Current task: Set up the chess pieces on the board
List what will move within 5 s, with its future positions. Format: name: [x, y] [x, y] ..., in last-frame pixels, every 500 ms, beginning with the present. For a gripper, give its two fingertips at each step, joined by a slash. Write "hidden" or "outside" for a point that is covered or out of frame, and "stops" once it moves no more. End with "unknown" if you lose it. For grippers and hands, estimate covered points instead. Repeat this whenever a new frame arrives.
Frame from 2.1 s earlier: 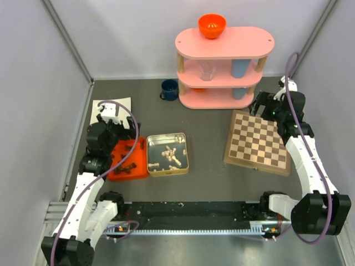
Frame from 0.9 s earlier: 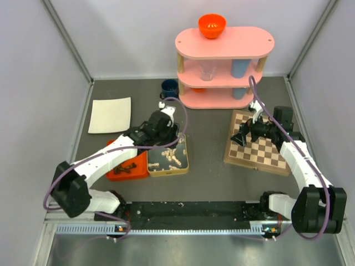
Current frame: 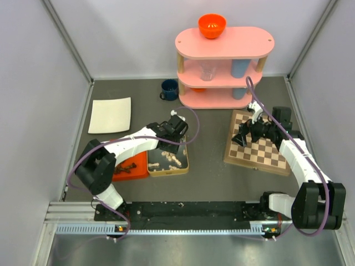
light wooden chess piece: [171, 154] [171, 155] hidden hidden hidden hidden [250, 154] hidden hidden hidden hidden
tall light wooden chess piece: [176, 160] [176, 160] [176, 157] [176, 154] [175, 152] [175, 152] hidden hidden hidden hidden hidden
robot's left gripper: [169, 149]/[174, 151] [170, 152]/[173, 152] [171, 151]/[171, 151] [171, 145]/[172, 146] [186, 146]/[187, 146] [235, 147]/[235, 147] [250, 151]/[250, 151] [249, 149]/[249, 149] [248, 144]/[249, 145] [248, 138]/[248, 138] [248, 143]/[249, 143]
robot's right gripper: [232, 139]/[244, 129] [232, 139]/[244, 129] [233, 139]/[245, 129] [233, 137]/[245, 127] [233, 137]/[246, 127] [253, 127]/[270, 123] [257, 126]/[275, 122] [259, 126]/[278, 123] [262, 127]/[280, 124] [267, 129]/[284, 127] [268, 130]/[286, 129]

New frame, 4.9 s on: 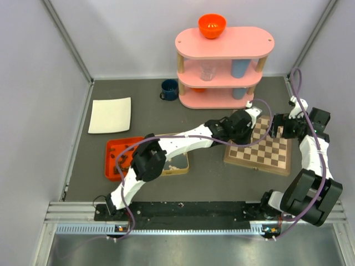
robot's left gripper: [249, 141]/[249, 142] [246, 148]/[247, 149] [246, 151]/[247, 152] [246, 152]/[246, 152] [243, 150]/[250, 155] [245, 152]/[251, 156] [246, 154]/[252, 157] [244, 152]/[252, 157] [216, 131]/[230, 139] [148, 122]/[165, 130] [139, 127]/[157, 136]
robot's right gripper: [268, 130]/[286, 129] [269, 129]/[287, 129] [269, 129]/[287, 128] [269, 129]/[287, 128] [269, 129]/[287, 128] [269, 129]/[287, 128] [269, 129]/[287, 128] [268, 129]/[286, 128] [260, 134]/[274, 126] [241, 151]/[248, 141] [244, 153]/[251, 146]

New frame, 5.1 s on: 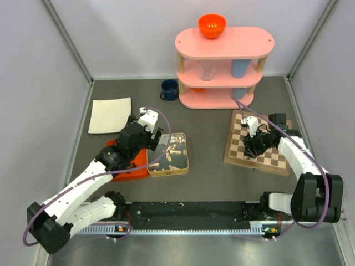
robot's left gripper: [139, 127]/[156, 135] [138, 127]/[156, 135] [138, 127]/[156, 136] [139, 128]/[156, 136] [161, 146]/[173, 149] [164, 152]/[172, 153] [165, 152]/[170, 153] [166, 153]/[168, 153] [165, 151]/[167, 151] stops
robot's right gripper: [245, 154]/[251, 148] [246, 154]/[249, 151] [246, 154]/[249, 151] [243, 158]/[252, 148] [244, 145]/[255, 135] stops

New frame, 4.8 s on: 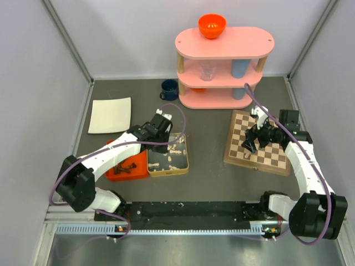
short light wooden chess piece: [165, 154] [169, 153] [178, 151] [206, 150] [231, 149] [233, 151] stops
robot's left gripper: [164, 150]/[166, 151] [168, 149]/[170, 149] [174, 149]/[176, 149] [205, 146]/[207, 146] [231, 145]/[232, 146] [233, 148]/[234, 148] stops
robot's right gripper: [242, 144]/[254, 134] [242, 144]/[254, 134] [242, 144]/[254, 134] [245, 143]/[257, 134] [253, 138]/[269, 130] stops

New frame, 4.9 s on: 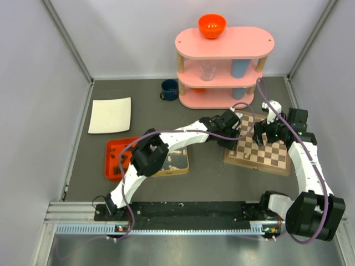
robot's left gripper: [232, 149]/[236, 150] [233, 150]/[236, 151] [234, 150]/[238, 151] [232, 149]/[238, 151] [231, 148]/[238, 151] [231, 149]/[236, 152] [230, 149]/[237, 152] [224, 142]/[235, 147] [182, 132]/[196, 136] [155, 144]/[166, 146] [164, 144]/[169, 146]
robot's right gripper: [254, 137]/[270, 130] [254, 137]/[270, 130] [254, 137]/[270, 130] [254, 137]/[270, 130] [254, 137]/[270, 130] [254, 137]/[270, 130] [254, 137]/[270, 130] [254, 137]/[270, 130] [250, 139]/[265, 130] [244, 142]/[256, 132] [243, 143]/[255, 132]

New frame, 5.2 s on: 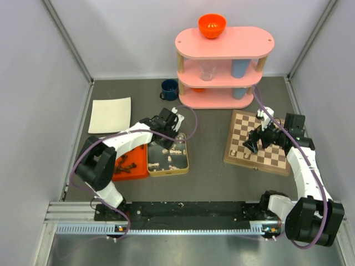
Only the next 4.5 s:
robot's left gripper: [165, 145]/[170, 148] [164, 148]/[169, 151] [167, 150]/[167, 150] [167, 150]/[167, 150] [164, 151]/[168, 152] [166, 151]/[170, 152] [167, 152]/[169, 153] [169, 151]/[171, 150] [173, 147]/[174, 146] [170, 146]/[170, 145]
robot's right gripper: [243, 143]/[255, 132] [244, 143]/[255, 132] [244, 143]/[256, 132] [243, 143]/[254, 132] [242, 144]/[253, 132] [242, 144]/[253, 132] [241, 144]/[253, 132] [232, 149]/[240, 136] [208, 156]/[209, 142] [179, 156]/[184, 146]

